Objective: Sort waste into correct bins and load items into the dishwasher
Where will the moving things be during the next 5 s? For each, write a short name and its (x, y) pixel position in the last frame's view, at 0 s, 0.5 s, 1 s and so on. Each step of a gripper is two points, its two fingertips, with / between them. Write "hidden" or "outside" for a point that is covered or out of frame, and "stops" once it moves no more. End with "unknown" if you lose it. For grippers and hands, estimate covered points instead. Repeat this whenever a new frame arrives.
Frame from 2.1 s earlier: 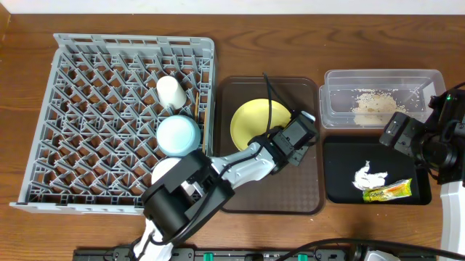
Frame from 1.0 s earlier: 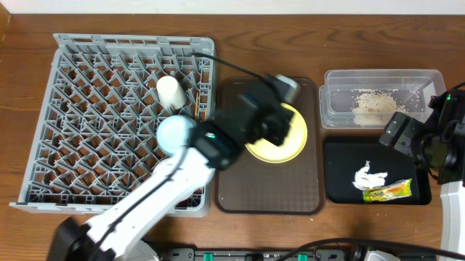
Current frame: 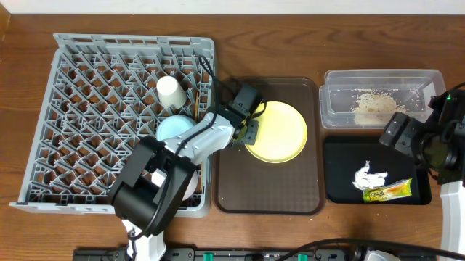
yellow plate: (275, 132) (287, 142) (287, 142) (287, 145) (278, 138) (254, 112) (221, 88) (167, 73) (164, 72) (169, 74) (178, 76)
left gripper: (243, 113)/(252, 136) (251, 111)/(256, 133) (249, 109)/(255, 131) (254, 119)/(258, 134) (249, 121)/(250, 130) (221, 102)/(224, 110) (188, 85)/(191, 92) (141, 78)/(145, 84) (144, 77)/(149, 82) (157, 78)/(163, 83) (168, 79)/(174, 84)

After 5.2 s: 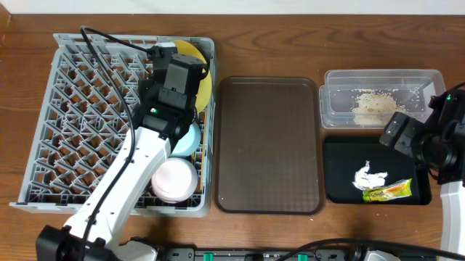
yellow plate: (182, 77) (174, 87) (172, 92) (172, 94) (172, 95) (169, 91) (163, 82) (156, 70) (188, 72) (188, 66) (186, 73)
left gripper: (171, 80)/(178, 84) (166, 81)/(176, 86) (157, 81)/(192, 93) (144, 82)/(173, 100) (132, 84)/(153, 108) (131, 88)/(150, 107) (126, 90)/(132, 97) (121, 87)/(128, 94) (177, 75)/(185, 78) (183, 71)/(191, 73) (182, 77)/(190, 79)

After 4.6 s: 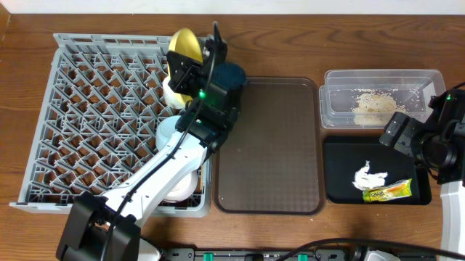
yellow plate: (186, 65) (186, 75) (190, 83) (193, 86) stops
left gripper: (182, 70)/(190, 73) (182, 79)/(190, 81) (176, 82)/(200, 88) (163, 87)/(200, 97) (145, 106)/(184, 118) (142, 117)/(180, 131) (145, 118)/(182, 132) stops
right gripper: (385, 133)/(424, 152) (385, 133)/(424, 152) (385, 133)/(424, 152) (385, 133)/(424, 152) (385, 133)/(424, 152) (385, 133)/(424, 152) (385, 133)/(424, 152) (376, 142)/(418, 149) (363, 153)/(410, 143) (353, 149)/(401, 138) (339, 152)/(383, 141)

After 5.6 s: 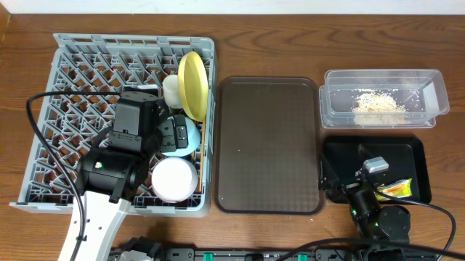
left gripper: (145, 118)/(183, 132) (145, 118)/(183, 132) (145, 118)/(183, 132) (120, 149)/(162, 154) (95, 180)/(141, 176) (70, 211)/(121, 198) (87, 160)/(137, 157) (106, 137)/(152, 138) (115, 139)/(157, 137) (123, 147)/(163, 143) (127, 147)/(168, 146)

